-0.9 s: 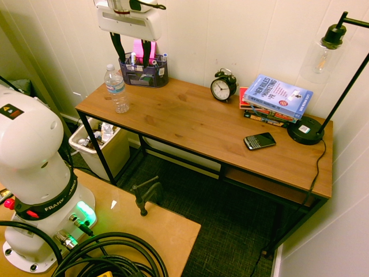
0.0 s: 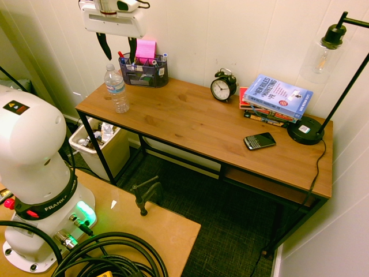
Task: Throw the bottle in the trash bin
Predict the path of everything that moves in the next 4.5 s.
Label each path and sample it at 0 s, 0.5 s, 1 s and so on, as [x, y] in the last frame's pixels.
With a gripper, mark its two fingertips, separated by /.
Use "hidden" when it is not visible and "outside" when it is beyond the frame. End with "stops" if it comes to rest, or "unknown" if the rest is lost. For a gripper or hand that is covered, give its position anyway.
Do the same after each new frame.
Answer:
clear plastic water bottle: [116, 90] [116, 90] [116, 90] [117, 90] [115, 89] [96, 79] [77, 69] [63, 81] [76, 107] [92, 135]
robot gripper: [110, 60]/[131, 64] [108, 71]/[128, 74] [105, 78]/[124, 80] [106, 79]/[122, 81] [105, 76]/[117, 79] [86, 66]/[98, 68] [67, 55]/[80, 57] [57, 66]/[67, 68] [56, 62]/[72, 65] [56, 57]/[77, 61]

